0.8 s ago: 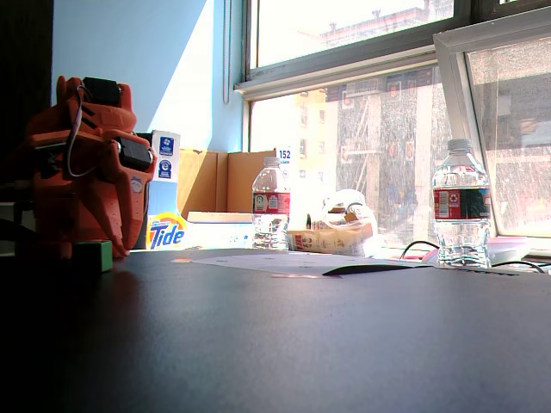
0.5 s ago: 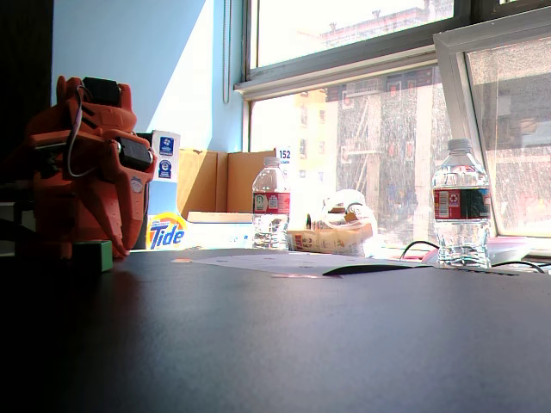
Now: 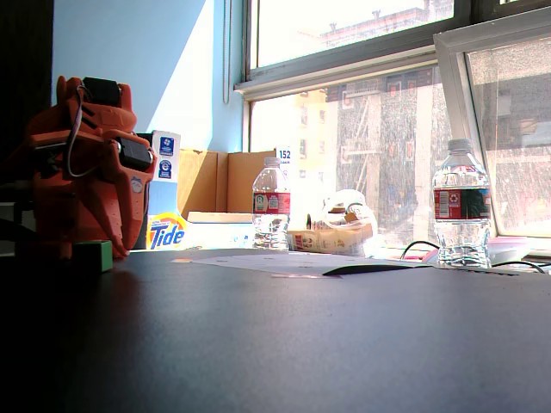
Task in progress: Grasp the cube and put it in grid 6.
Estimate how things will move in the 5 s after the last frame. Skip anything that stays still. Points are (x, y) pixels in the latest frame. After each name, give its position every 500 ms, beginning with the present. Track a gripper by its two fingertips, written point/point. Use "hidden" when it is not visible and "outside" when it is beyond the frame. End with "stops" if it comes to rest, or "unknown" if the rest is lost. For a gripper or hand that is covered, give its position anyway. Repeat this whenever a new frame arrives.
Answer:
green cube: (92, 256) (92, 256) (92, 256) (92, 256) (92, 256) (92, 256) (93, 257) (106, 257) (108, 256) (107, 255) (127, 235)
orange robot gripper: (126, 256)/(128, 250) (126, 256)/(128, 250) (115, 240)/(123, 229) (103, 224)/(118, 207) (98, 216)/(118, 193) (79, 243)/(90, 231) (92, 250)/(106, 237) (79, 260)/(86, 263) (85, 260)/(98, 261) (93, 258)/(110, 258) (114, 241)/(133, 244)

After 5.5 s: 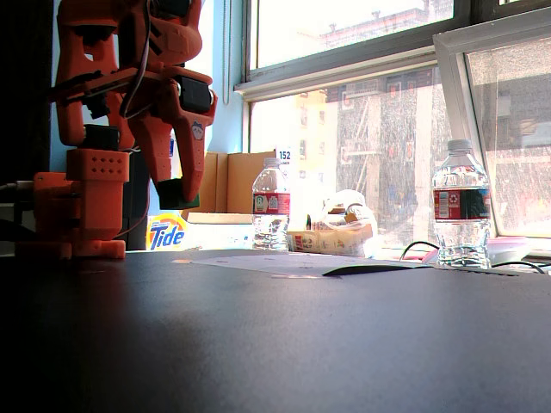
green cube: (178, 194) (232, 208) (246, 227) (260, 246) (265, 254) stops
orange robot gripper: (164, 199)/(189, 202) (217, 214)/(247, 217) (231, 233)/(262, 235) (244, 252)/(277, 254) (253, 219)/(307, 213) (208, 142)/(238, 134) (159, 149)/(163, 142) (142, 209)/(145, 203) (136, 243)/(138, 238) (133, 254)/(136, 249) (133, 256)/(135, 250)

